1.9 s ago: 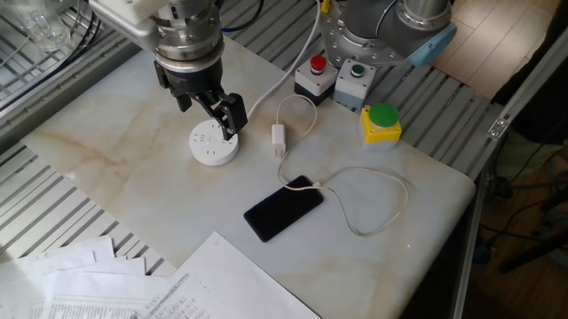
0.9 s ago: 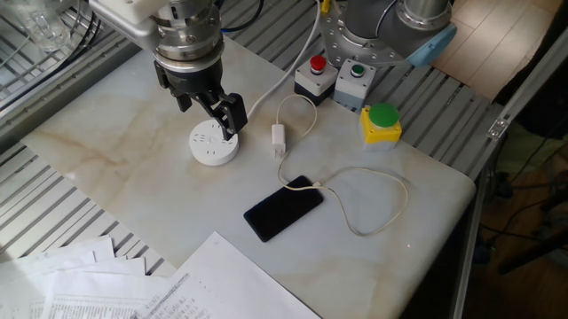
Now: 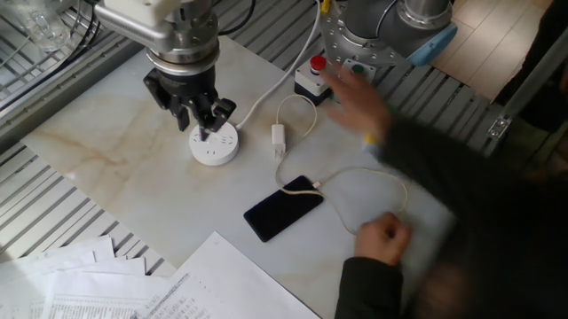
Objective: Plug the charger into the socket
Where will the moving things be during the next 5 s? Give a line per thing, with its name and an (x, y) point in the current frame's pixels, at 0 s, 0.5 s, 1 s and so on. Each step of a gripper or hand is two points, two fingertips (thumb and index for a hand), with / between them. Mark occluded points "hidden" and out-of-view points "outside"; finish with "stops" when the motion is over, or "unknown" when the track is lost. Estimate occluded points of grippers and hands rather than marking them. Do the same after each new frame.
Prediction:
white charger: (279, 139) (279, 139) (279, 139) (279, 139) (279, 139) (279, 139) (279, 139) (281, 132) (277, 108) (282, 120) hidden
red button box: (315, 81) (291, 59) (216, 92) (216, 92) hidden hidden hidden hidden hidden hidden hidden
grey box with small green button: (354, 86) hidden (354, 86) (350, 76) (275, 84) (229, 94) stops
hand on the right: (327, 110)/(321, 74) (296, 61)/(286, 39) (213, 96)/(203, 78) (304, 89)/(298, 62) (272, 99)/(258, 70) (224, 104)/(211, 77) (231, 95)/(226, 68) (276, 126)/(267, 109) (288, 109)/(274, 96) (288, 108)/(279, 93) (233, 62)/(225, 49)
gripper: (196, 129)/(195, 128) (190, 131)/(190, 131) (189, 131)/(188, 131) (188, 131)/(188, 130) (188, 130)/(187, 130) (188, 130)/(187, 130) (188, 130)/(187, 130) (188, 131)/(187, 130) (211, 135)/(187, 126) (218, 131)/(208, 127) (215, 120)/(215, 120)

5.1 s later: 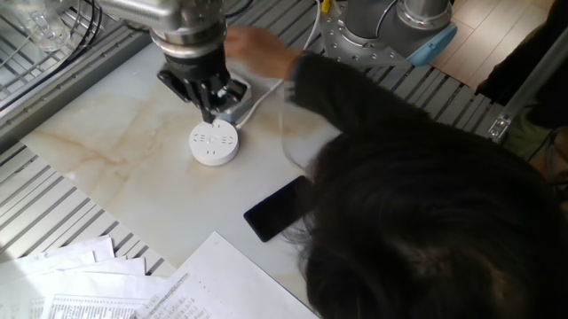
hand on the right: (222, 53)/(215, 40) (213, 70)/(204, 54) (211, 73)/(202, 56) (209, 69)/(201, 53) (209, 68)/(200, 52) (207, 70)/(198, 54) (202, 74)/(193, 59) (206, 72)/(197, 57) (216, 67)/(205, 53) (211, 66)/(201, 52) (208, 66)/(199, 51)
gripper: (212, 117)/(212, 116) (195, 99)/(194, 99) (188, 91)/(188, 91) (187, 97)/(186, 97) (186, 102)/(185, 102) (184, 107)/(183, 107) (180, 110)/(180, 110) (179, 110)/(179, 110) (180, 110)/(179, 110) (179, 106)/(179, 106) (184, 107)/(183, 107)

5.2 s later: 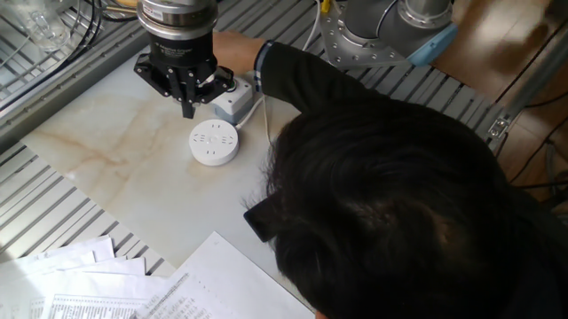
hand on the right: (208, 66)/(199, 51) (208, 66)/(200, 52) (209, 65)/(201, 51) (248, 104)/(244, 88) (345, 203)/(350, 182) (441, 301)/(455, 276) outside outside outside outside outside
gripper: (190, 109)/(189, 109) (191, 106)/(190, 105) (190, 100)/(189, 100) (199, 116)/(198, 115) (188, 105)/(188, 105) (178, 90)/(178, 90) (180, 89)/(179, 89) (182, 83)/(157, 83) (182, 33)/(137, 46) (178, 9)/(140, 31) (191, 17)/(158, 38)

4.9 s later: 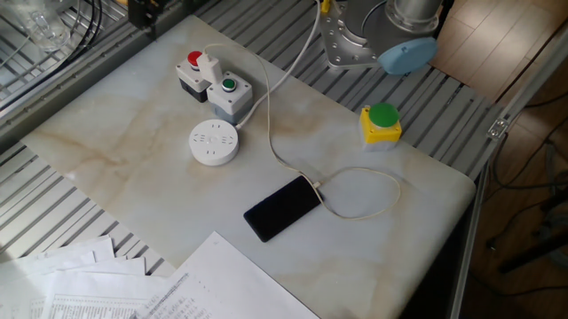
gripper: (188, 15)/(154, 36) (198, 23)/(167, 43) (206, 24)/(175, 44) (206, 20)/(177, 42) (213, 31)/(185, 52) (216, 39)/(188, 60) (219, 47)/(192, 66) (222, 53)/(195, 72) (221, 59)/(200, 74) (212, 69)/(211, 69) (208, 62)/(208, 63)

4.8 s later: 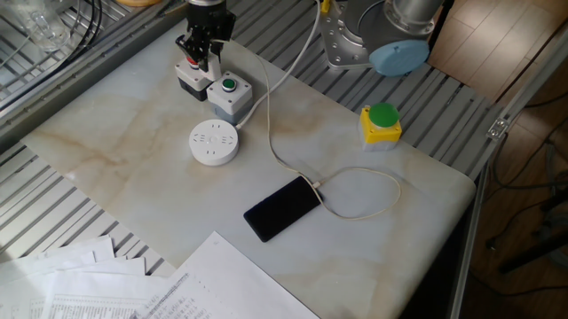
white charger: (211, 67) (204, 76) (197, 84) (194, 94) (198, 106) (203, 111) (207, 115) (211, 117) stops
gripper: (211, 66)/(210, 67) (201, 57)/(201, 57) (192, 64)/(192, 64) (192, 93)/(192, 93) (200, 107)/(200, 107) (208, 111)/(208, 111) (211, 115)/(211, 115) stops

